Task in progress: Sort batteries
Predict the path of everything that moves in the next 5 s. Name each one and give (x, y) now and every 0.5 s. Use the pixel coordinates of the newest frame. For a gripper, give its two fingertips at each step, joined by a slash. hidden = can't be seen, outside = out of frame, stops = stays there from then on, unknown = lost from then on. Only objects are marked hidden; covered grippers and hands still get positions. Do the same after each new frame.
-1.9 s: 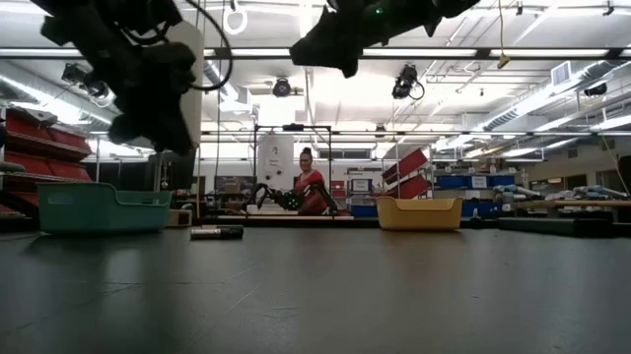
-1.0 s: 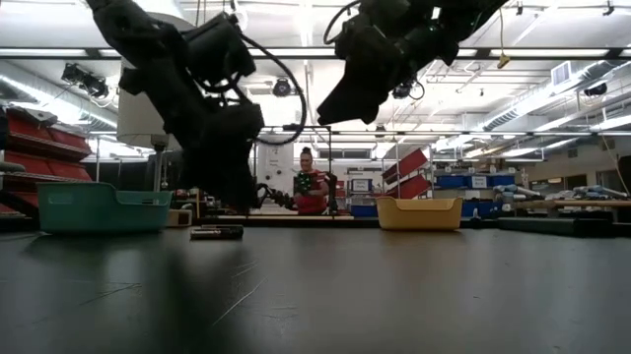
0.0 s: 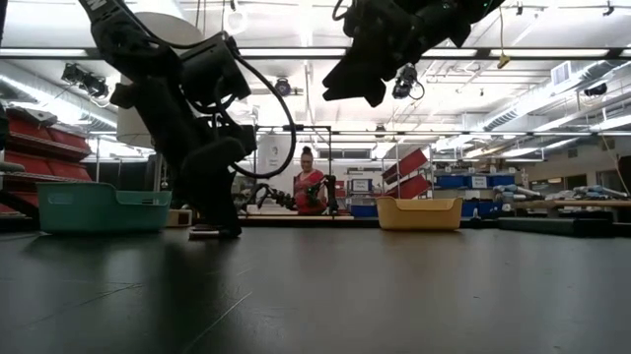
black and copper battery: (221, 231) (234, 225) (251, 216) (290, 179) (329, 100) (342, 72) (343, 65) (344, 67) (347, 81) (356, 100) (392, 144)
left gripper: (230, 237)/(238, 232) (242, 230)/(250, 225) (259, 220)/(266, 214) (299, 179)/(307, 173) (337, 96)/(343, 89) (347, 71)/(351, 65) (349, 64)/(352, 58) (347, 63)/(354, 54) (341, 68)/(358, 53) (329, 82)/(351, 63) (289, 130)/(305, 113)
right gripper: (324, 98)/(322, 83) (324, 98)/(322, 83) (332, 100)/(330, 85) (373, 119)/(370, 107) (359, 117)/(356, 102) (343, 101)/(337, 84) (337, 85)/(333, 68) (336, 80)/(334, 65) (340, 92)/(338, 82) (351, 111)/(348, 103) (390, 152)/(387, 146)

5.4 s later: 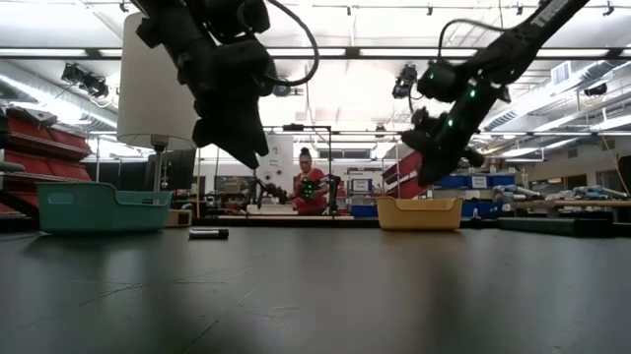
black and silver battery: (209, 234) (209, 234) (209, 234) (209, 234) (209, 234) (209, 234) (211, 234) (223, 226) (240, 199) hidden hidden
left gripper: (256, 168)/(267, 153) (241, 173)/(251, 159) (188, 200)/(195, 194) (213, 214)/(218, 203) (217, 224)/(223, 213) (210, 233)/(218, 225) (207, 240)/(216, 234) (221, 231)/(229, 225) (234, 202)/(239, 197) (187, 202)/(193, 198) (140, 202)/(146, 198)
right gripper: (422, 186)/(418, 180) (424, 217)/(418, 214) (425, 218)/(416, 215) (407, 167)/(400, 162) (395, 119)/(390, 113) (391, 108)/(385, 101) (387, 104)/(383, 96) (387, 102)/(383, 94) (386, 100)/(382, 92) (381, 92)/(378, 83) (377, 84)/(374, 75)

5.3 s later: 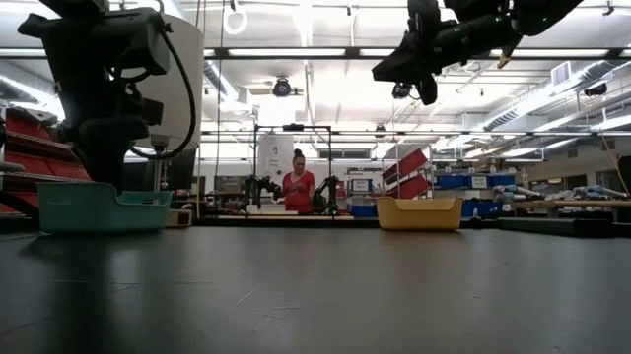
left gripper: (111, 202)/(118, 199) (128, 139)/(133, 136) (145, 77)/(148, 73) (160, 80)/(162, 75) (169, 81)/(170, 76) (174, 110)/(176, 105) (175, 117)/(176, 112) stops
right gripper: (375, 79)/(372, 70) (424, 58)/(422, 51) (474, 37)/(473, 31) (494, 36)/(493, 32) (496, 48)/(495, 43) (499, 77)/(498, 72) (500, 83)/(499, 78) stops

